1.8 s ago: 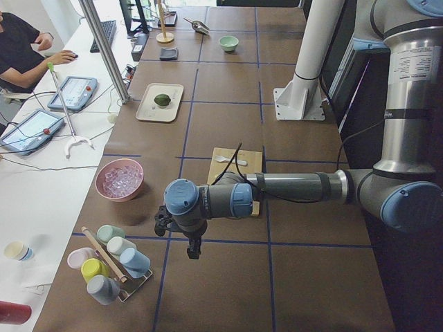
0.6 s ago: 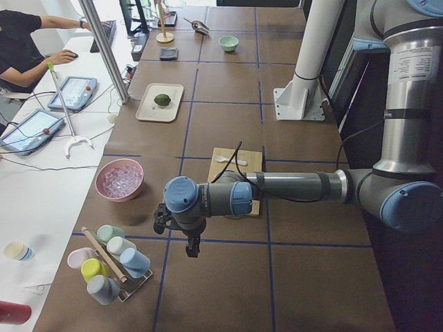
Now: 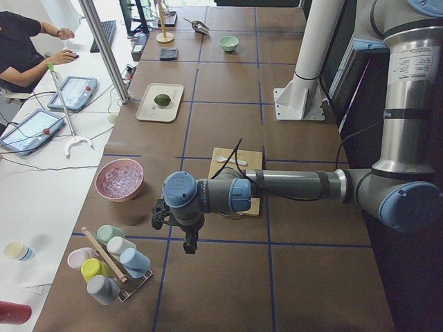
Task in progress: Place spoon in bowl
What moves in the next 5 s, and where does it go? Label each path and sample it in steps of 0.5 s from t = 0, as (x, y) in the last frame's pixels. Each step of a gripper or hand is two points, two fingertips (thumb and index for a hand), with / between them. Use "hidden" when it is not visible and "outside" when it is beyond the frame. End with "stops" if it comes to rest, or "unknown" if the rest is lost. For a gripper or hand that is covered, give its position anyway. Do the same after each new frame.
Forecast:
light green bowl: (228, 44) (228, 44) (228, 44) (228, 44) (228, 44) (228, 44) (228, 44) (226, 46) (222, 49) (219, 53) (221, 72)
robot's right gripper: (215, 4)/outside (216, 9)/(217, 5) (223, 22)/(224, 18) (227, 35)/(228, 30) (228, 40)/(229, 35) (228, 43)/(229, 39) (228, 43)/(228, 42) (227, 38)/(227, 38) (222, 35)/(222, 35) (222, 51)/(222, 51) (225, 78)/(225, 78)

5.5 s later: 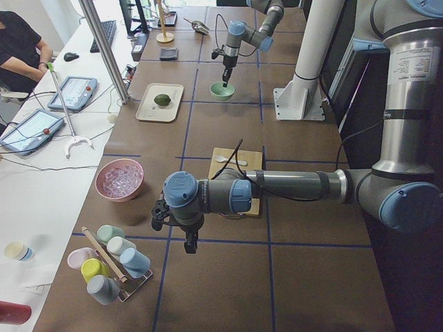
human hand on the right: (39, 69)/(43, 73) (36, 70)/(41, 74) (40, 66)/(44, 70) (45, 61)/(48, 65) outside outside outside (47, 60)/(50, 64) (47, 60)/(50, 64) outside outside
robot's left gripper: (195, 247)/(198, 221) (195, 247)/(198, 222) (195, 248)/(198, 222) (194, 247)/(198, 221) (188, 226)/(192, 202) (200, 176)/(203, 156) (218, 157)/(218, 139) (223, 163)/(223, 147) (231, 166)/(231, 151) (233, 168)/(233, 153) (233, 166)/(233, 156)
robot's right gripper: (225, 88)/(225, 87) (226, 90)/(226, 90) (226, 91)/(227, 90) (225, 91)/(228, 85) (224, 86)/(228, 80) (216, 69)/(220, 63) (206, 48)/(208, 42) (203, 30)/(203, 25) (202, 27)/(202, 21) stops

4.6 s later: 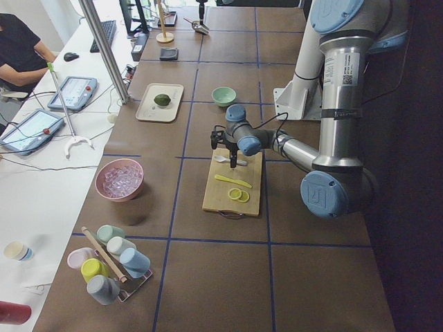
white spoon: (230, 160) (230, 160) (230, 159) (230, 156) (226, 125) (223, 99) (224, 95) (225, 92) (226, 89) (230, 93) (230, 94)
robot's left gripper: (233, 168)/(233, 154) (233, 165)/(233, 157) (233, 163)/(233, 159) (233, 159)/(233, 156) (226, 128)/(226, 126) (227, 97)/(227, 95) (226, 91)/(225, 89) (226, 91)/(225, 89) (230, 92)/(229, 90) (231, 94)/(230, 88) (230, 96)/(227, 84)

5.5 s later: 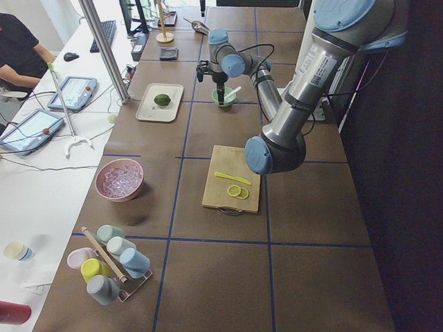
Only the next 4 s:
human hand on the left: outside outside outside outside outside (25, 91)/(24, 99) (30, 86)/(31, 92) (35, 80)/(37, 85) (39, 75)/(43, 79)
human hand on the right: outside outside outside outside outside (53, 54)/(59, 51) (52, 56)/(58, 55) (52, 57)/(57, 58) (51, 58)/(55, 61)
robot's left gripper: (222, 105)/(221, 93) (213, 126)/(213, 112) (195, 157)/(198, 140) (185, 213)/(191, 191) (199, 249)/(205, 224) (208, 255)/(213, 229) stops
robot's right gripper: (203, 18)/(202, 13) (211, 9)/(210, 5) (218, 8)/(217, 4) stops

